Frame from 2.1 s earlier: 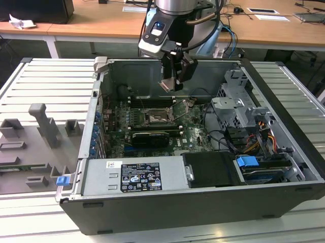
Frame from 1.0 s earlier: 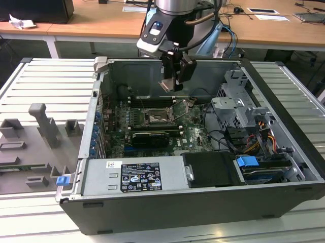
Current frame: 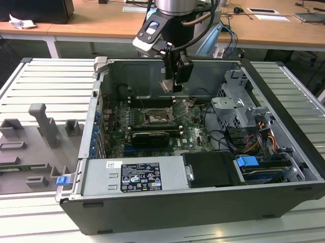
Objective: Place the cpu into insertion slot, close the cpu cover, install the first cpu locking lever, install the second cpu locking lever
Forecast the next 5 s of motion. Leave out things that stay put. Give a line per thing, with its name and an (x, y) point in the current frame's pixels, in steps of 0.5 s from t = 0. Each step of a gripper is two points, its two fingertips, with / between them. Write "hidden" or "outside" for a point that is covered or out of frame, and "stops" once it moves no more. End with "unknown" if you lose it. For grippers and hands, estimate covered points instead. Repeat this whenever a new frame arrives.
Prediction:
square silver CPU chip: (170, 85) (170, 86) (170, 87) (170, 87) (170, 88) (170, 88) (170, 89) (169, 90) (169, 90) stops
gripper: (176, 94)/(170, 83) (176, 95)/(170, 84) (176, 95)/(170, 85) (176, 96)/(170, 85) (175, 96)/(170, 85) (175, 97)/(170, 86) (175, 97)/(170, 86) (175, 98)/(171, 87) (174, 99)/(171, 88) stops

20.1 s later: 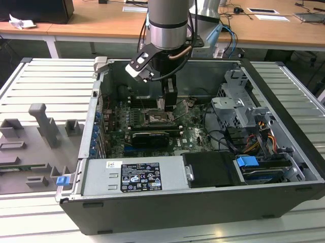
square silver CPU chip: (165, 104) (163, 106) (162, 107) (160, 109) (159, 110) (158, 112) (157, 113) stops
gripper: (168, 113)/(166, 102) (165, 112)/(163, 102) (164, 115)/(163, 104) (160, 117)/(159, 107) (159, 120)/(158, 110) (159, 121)/(158, 111) (159, 123)/(158, 113) (159, 124)/(158, 113) (159, 124)/(158, 113) (159, 124)/(158, 112) (159, 123)/(158, 111)

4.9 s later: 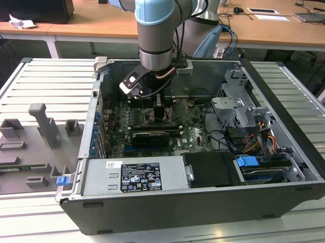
gripper: (159, 123)/(158, 111) (159, 121)/(158, 113) (159, 117)/(159, 116) (159, 116)/(159, 115) (159, 114)/(159, 114) (161, 111)/(161, 111) (163, 103)/(163, 103) (166, 104)/(166, 104) (177, 104)/(177, 104) (187, 104)/(187, 104) (190, 104)/(190, 104)

